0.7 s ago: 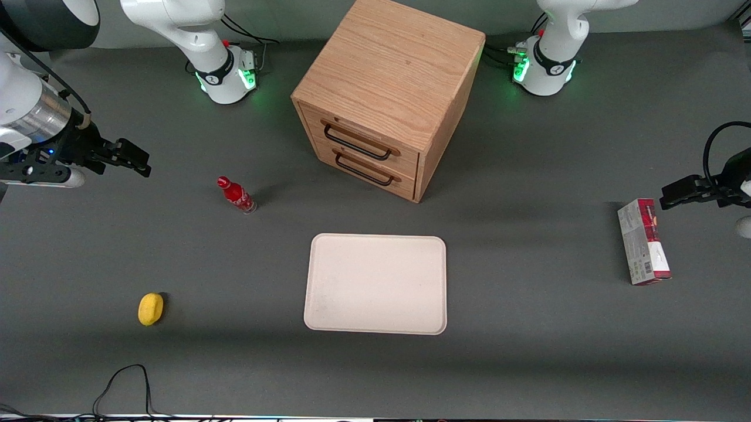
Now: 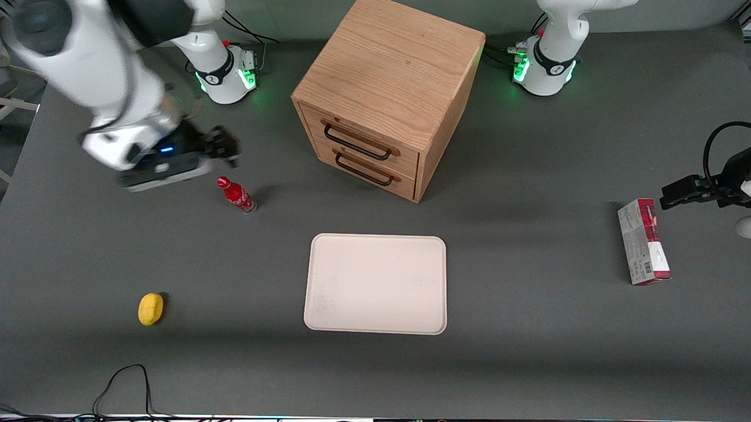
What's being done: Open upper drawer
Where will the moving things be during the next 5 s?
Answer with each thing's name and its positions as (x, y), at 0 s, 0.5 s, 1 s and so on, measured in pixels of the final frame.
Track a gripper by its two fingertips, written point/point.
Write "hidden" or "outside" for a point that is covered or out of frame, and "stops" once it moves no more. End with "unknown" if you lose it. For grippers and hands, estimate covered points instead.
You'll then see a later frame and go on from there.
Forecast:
wooden upper drawer with black handle: (381, 101) (381, 101) (381, 102) (379, 106) (377, 110) (349, 159) (336, 182) stops
left gripper: (235, 163)/(235, 148) (305, 153)/(300, 139) (362, 146)/(353, 134) (359, 153)/(351, 142) (356, 161)/(350, 151) (314, 213)/(307, 202) (279, 232)/(270, 219) (244, 217)/(235, 204) (204, 191)/(198, 176) (163, 165)/(160, 148) (142, 151)/(141, 134)

